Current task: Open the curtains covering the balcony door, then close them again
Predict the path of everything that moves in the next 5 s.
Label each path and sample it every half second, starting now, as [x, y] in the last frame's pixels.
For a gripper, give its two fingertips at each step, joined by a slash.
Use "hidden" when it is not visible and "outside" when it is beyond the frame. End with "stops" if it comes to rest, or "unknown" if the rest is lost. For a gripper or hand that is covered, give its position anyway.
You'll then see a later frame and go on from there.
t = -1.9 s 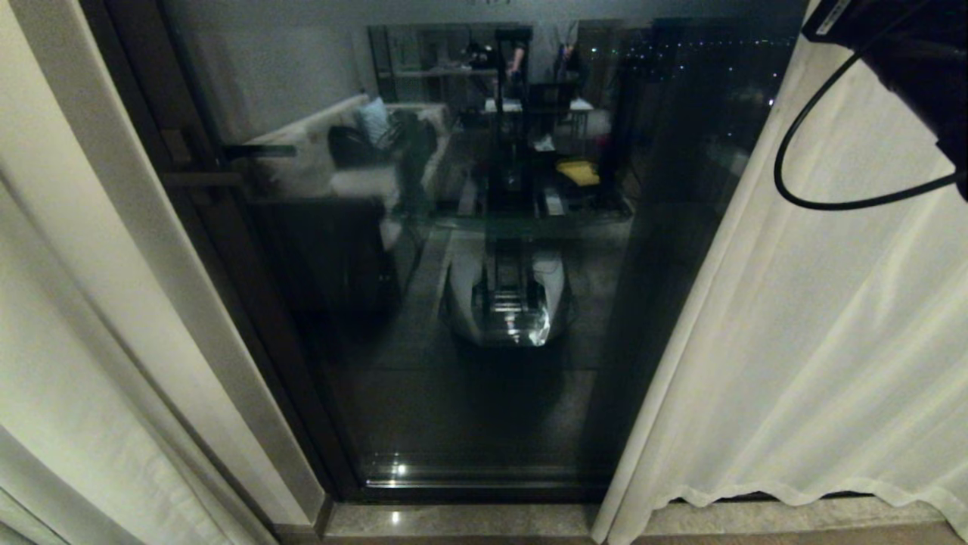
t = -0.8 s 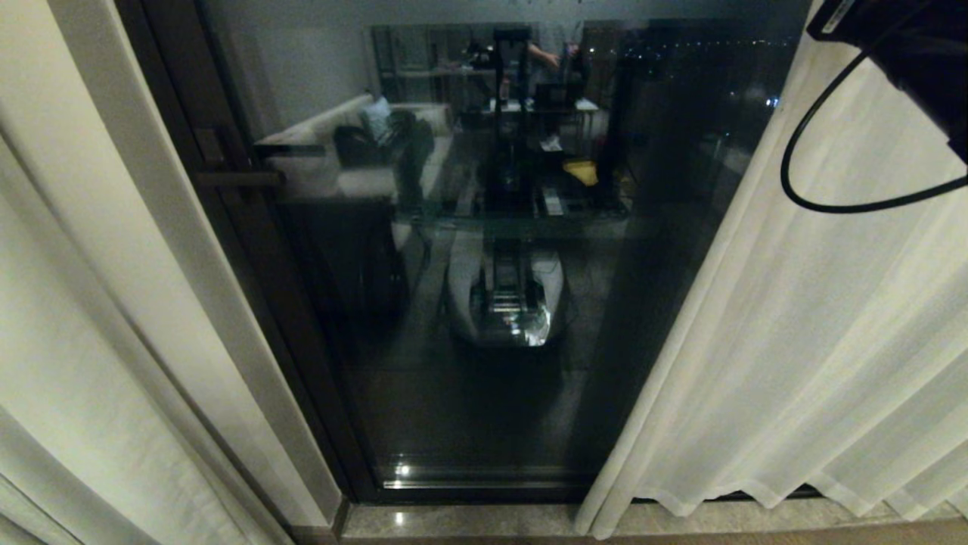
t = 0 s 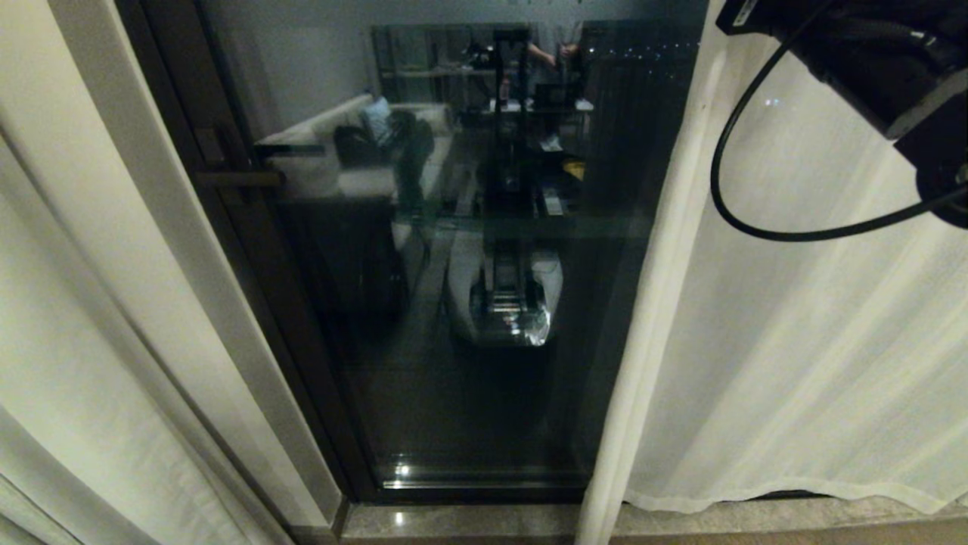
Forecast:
white sheer curtain: [796, 283] [776, 280] [783, 285] [792, 291] [801, 295] [811, 296] [820, 302] [840, 315] [855, 325] stops
right gripper: outside outside outside outside outside outside [752, 17]/[803, 11] [808, 109]/[883, 94] [849, 177]/[941, 154] outside outside

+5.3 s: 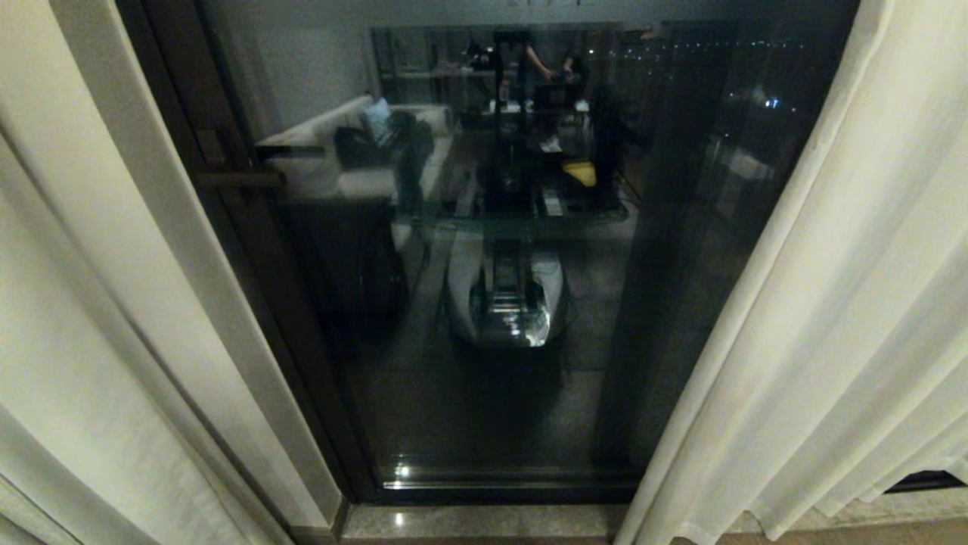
white sheer curtain: [850, 321] [849, 320] [848, 319] [847, 318] [850, 320] [852, 322] [858, 332] [870, 356] [882, 380] stops
white sheer curtain: [88, 394] [88, 394] [88, 394] [88, 394] [88, 394] [88, 394] [92, 387] [102, 370] [112, 353] stops

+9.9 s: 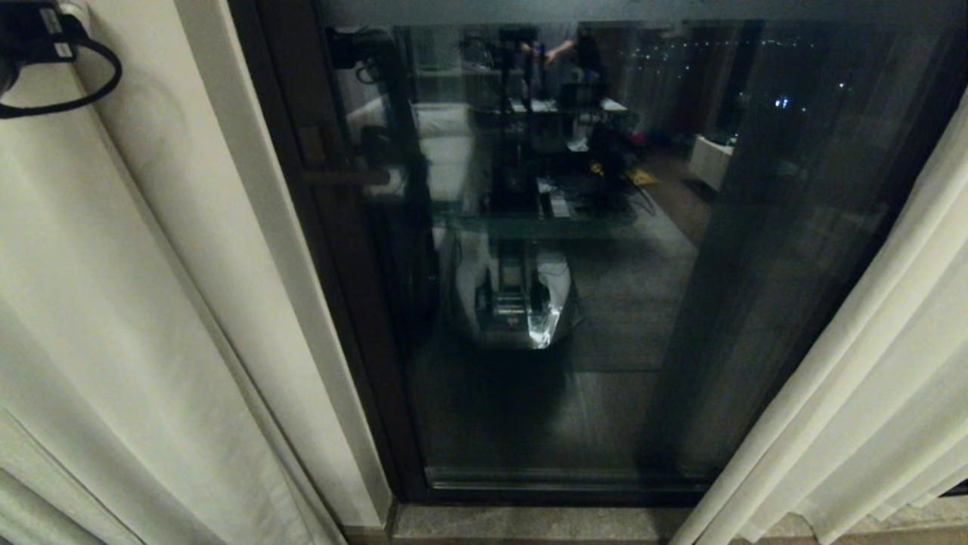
white sheer curtain: [885, 385] [885, 385] [885, 385] [885, 385] [885, 385] [885, 385] [876, 369] [863, 345] [850, 321] [817, 289] [777, 268]
white sheer curtain: [116, 347] [118, 345] [119, 345] [122, 343] [125, 341] [126, 341] [126, 338] [127, 334] stops

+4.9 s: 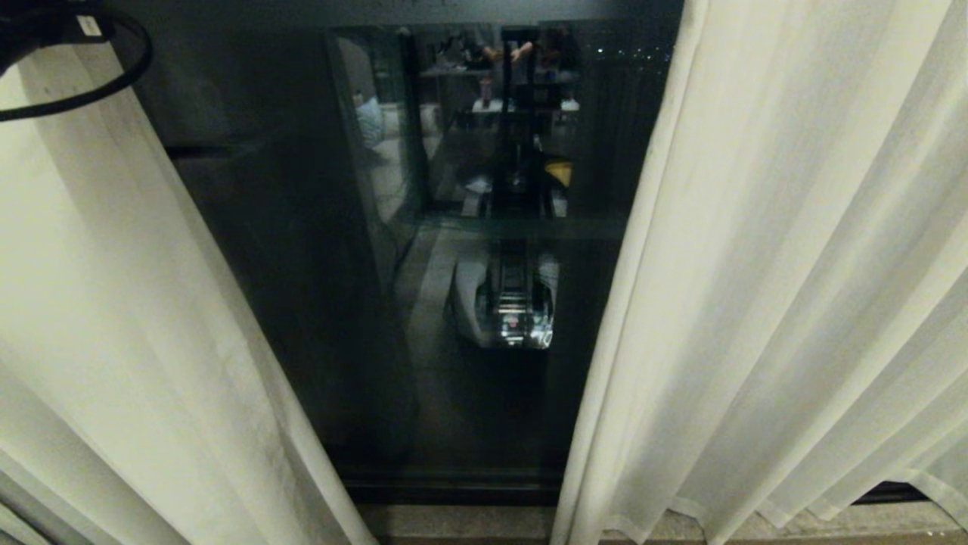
white sheer curtain: [782, 269] [748, 261] [709, 257] [670, 254] [626, 253] [597, 251] [581, 251] [573, 251] [570, 251] [563, 251] [560, 251]

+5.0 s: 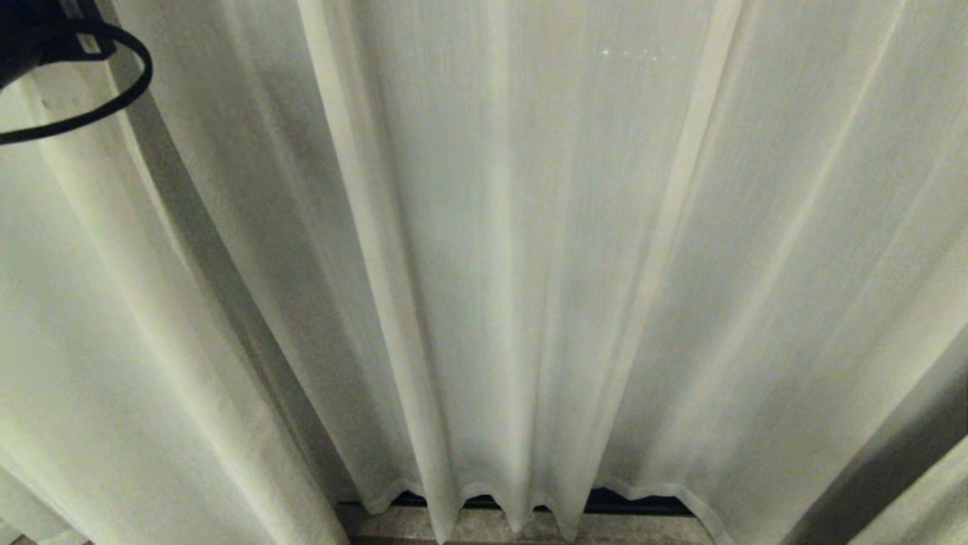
white sheer curtain: [560, 251] [557, 251] [554, 253] [546, 254] [538, 254] [529, 255] [523, 256] stops
white sheer curtain: [129, 333] [117, 340] [113, 347] [107, 357] [100, 371] [92, 387] stops
left gripper: outside [115, 3]/[68, 0] [142, 20]/[73, 12] [121, 50]/[47, 52] [80, 88]/[12, 93] [53, 114]/[0, 115] outside outside outside outside outside

